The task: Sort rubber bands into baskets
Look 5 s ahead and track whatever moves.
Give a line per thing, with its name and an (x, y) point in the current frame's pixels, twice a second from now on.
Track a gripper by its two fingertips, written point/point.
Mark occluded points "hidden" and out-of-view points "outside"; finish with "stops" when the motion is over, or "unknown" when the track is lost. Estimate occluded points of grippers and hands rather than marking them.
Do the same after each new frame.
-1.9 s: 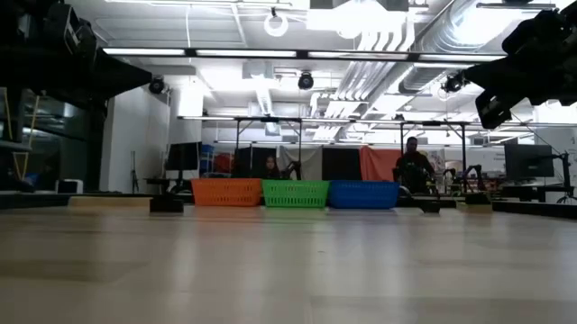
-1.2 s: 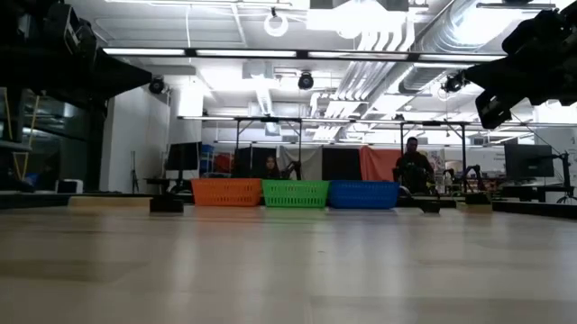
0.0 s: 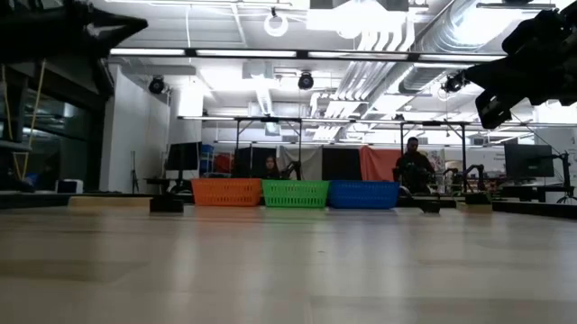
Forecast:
black rectangular block: (167, 204) (167, 204) (167, 204) (167, 204) (167, 204) (167, 204) (205, 119) (243, 33) (244, 134) (239, 169) hidden
robot's left gripper: (152, 20)/(152, 20) (190, 124)/(190, 124) (166, 180)/(166, 178) (171, 195)/(156, 196) (175, 201)/(162, 204) (169, 213)/(161, 216) (232, 94)/(232, 94) (247, 51)/(247, 51) (242, 149)/(242, 149) (237, 165)/(240, 167) (233, 161)/(242, 160)

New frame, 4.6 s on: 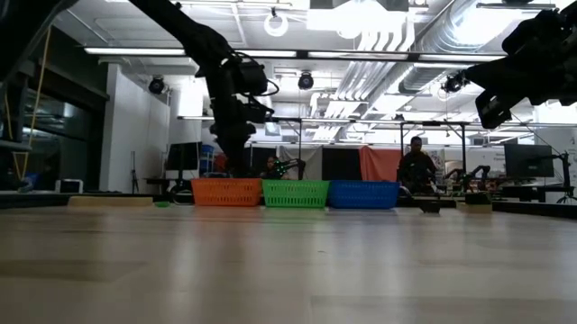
small black object: (430, 207) (430, 207) (430, 207) (430, 207) (430, 207) (430, 207) (422, 207) (421, 205) (397, 166) (331, 74) hidden
robot's left gripper: (235, 164)/(239, 166) (237, 150)/(247, 143) (249, 52)/(253, 20) (229, 9)/outside (229, 4)/outside outside outside outside (227, 4)/outside (228, 8)/outside outside
robot's right gripper: (467, 75)/(467, 75) (467, 75)/(467, 75) (467, 75)/(467, 75) (443, 39)/(443, 39) (435, 153)/(446, 158) (405, 185)/(427, 189) (422, 210)/(446, 209) (413, 209)/(432, 209) (408, 187)/(408, 187) (344, 37)/(343, 37) (248, 116)/(248, 116)

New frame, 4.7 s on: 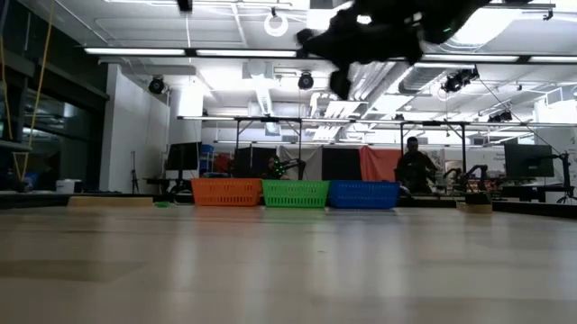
yellowish rubber band: (463, 204) (463, 204) (463, 204) (463, 204) (463, 204) (463, 204) (463, 204) (456, 195) (426, 163) (387, 150) (371, 172)
flat black object: (477, 199) (477, 199) (477, 199) (477, 199) (477, 199) (477, 199) (477, 199) (469, 196) (453, 197) (447, 205) (447, 205)
robot's right gripper: (298, 53)/(298, 53) (245, 146)/(245, 146) (231, 148)/(239, 154) (279, 145)/(289, 152) (392, 147)/(402, 151) (445, 173)/(460, 170) (452, 194)/(462, 191) (457, 201)/(459, 200) (431, 146)/(431, 146) (359, 134)/(359, 134) (361, 168)/(363, 168)

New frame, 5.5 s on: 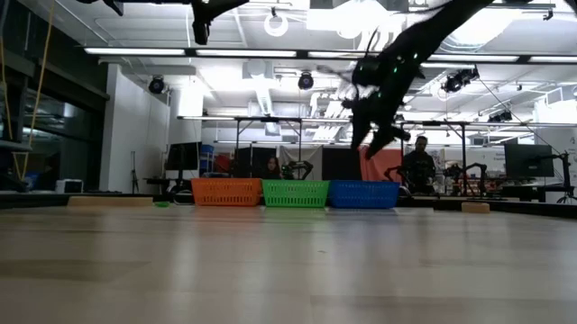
robot's left gripper: outside (174, 43)/(172, 4) outside outside outside outside outside outside outside (183, 67)/(183, 67) (309, 122)/(309, 122)
robot's right gripper: (352, 151)/(365, 158) (361, 86)/(370, 97) (359, 95)/(365, 105) (360, 96)/(365, 105) (359, 95)/(364, 104) (359, 96)/(365, 105) (359, 96)/(365, 105) (359, 98)/(365, 106) (359, 97)/(365, 105) (348, 85)/(353, 96) (341, 41)/(348, 56)

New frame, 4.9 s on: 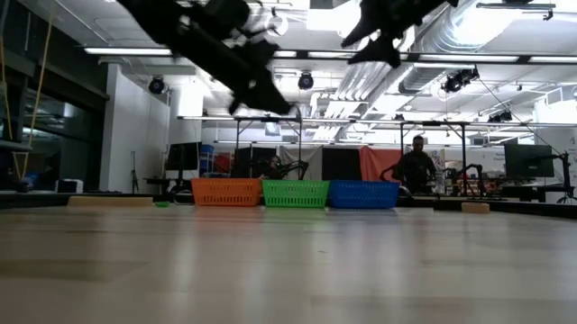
robot's left gripper: (295, 114)/(295, 114) (352, 129)/(352, 129) (345, 140)/(353, 139) (297, 138)/(306, 131) (240, 66)/(246, 46) (229, 28)/(232, 6) (229, 21)/outside outside stops
robot's right gripper: (342, 47)/(347, 62) (341, 42)/(350, 56) (342, 44)/(352, 57) (353, 61)/(364, 71) (414, 144)/(430, 146) (429, 198)/(444, 198) (438, 210)/(442, 209) (351, 131)/(351, 131) (262, 141)/(262, 141) (232, 152)/(232, 153) (245, 156)/(258, 167)

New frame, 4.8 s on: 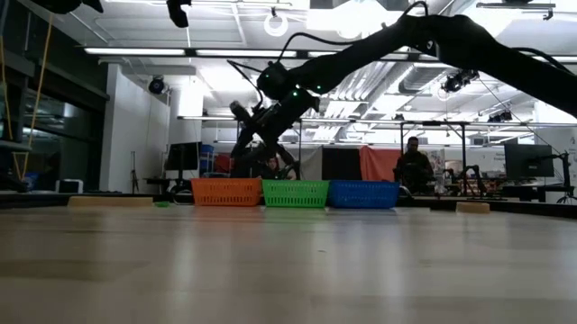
flat black object: (443, 205) (443, 205) (443, 205) (443, 205) (442, 202) (330, 150) (261, 150) (237, 171) hidden hidden hidden
robot's left gripper: outside outside outside outside outside outside outside outside (217, 62)/(225, 48) (178, 157)/(188, 156) (175, 181)/(178, 182)
robot's right gripper: (233, 157)/(241, 164) (310, 148)/(321, 151) (420, 174)/(435, 175) (430, 199)/(444, 199) (440, 201)/(441, 201) (336, 121)/(336, 121) (240, 138)/(240, 138) (237, 141)/(244, 149) (262, 101)/(273, 114) (326, 47)/(337, 58) (326, 32)/(336, 44)

